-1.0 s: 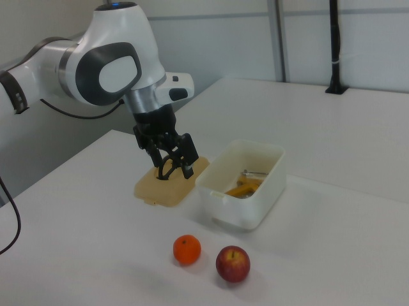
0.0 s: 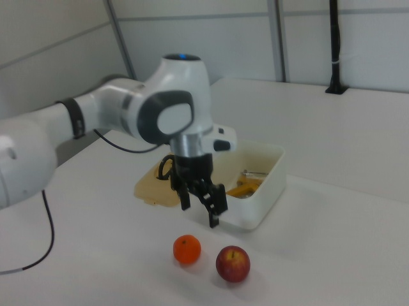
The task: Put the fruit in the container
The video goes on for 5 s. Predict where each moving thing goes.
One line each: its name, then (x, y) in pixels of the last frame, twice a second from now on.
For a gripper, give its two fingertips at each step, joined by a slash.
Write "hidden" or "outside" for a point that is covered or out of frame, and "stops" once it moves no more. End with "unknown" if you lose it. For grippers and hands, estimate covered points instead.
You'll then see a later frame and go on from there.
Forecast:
red apple: (233, 264) (235, 265) (236, 266) (240, 242) (243, 218) (247, 194) (246, 197) stops
orange: (187, 249) (187, 249) (187, 249) (187, 249) (187, 249) (187, 249) (187, 249) (187, 238) (187, 218) (188, 198) (203, 195)
gripper: (214, 225)/(188, 209) (231, 259)/(207, 242) (244, 276)/(223, 261) (252, 238)/(231, 225) (248, 171)/(225, 164) (241, 172)/(216, 165) (205, 213)/(175, 208) (197, 243)/(167, 239) (198, 255)/(174, 251) (200, 204)/(176, 202) (223, 167)/(203, 161)

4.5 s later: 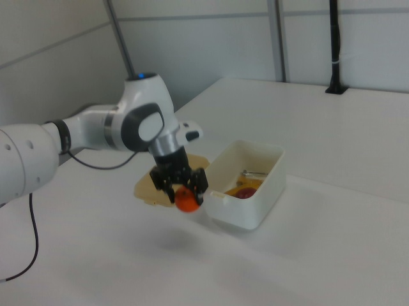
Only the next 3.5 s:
orange: (188, 198) (203, 195) (218, 192) (223, 191) stops
gripper: (200, 204)/(176, 202) (223, 167)/(203, 161) (232, 174)/(212, 163) (224, 180)/(201, 171) (191, 186)/(167, 178) (176, 181)/(151, 171) (180, 180)/(153, 169) unknown

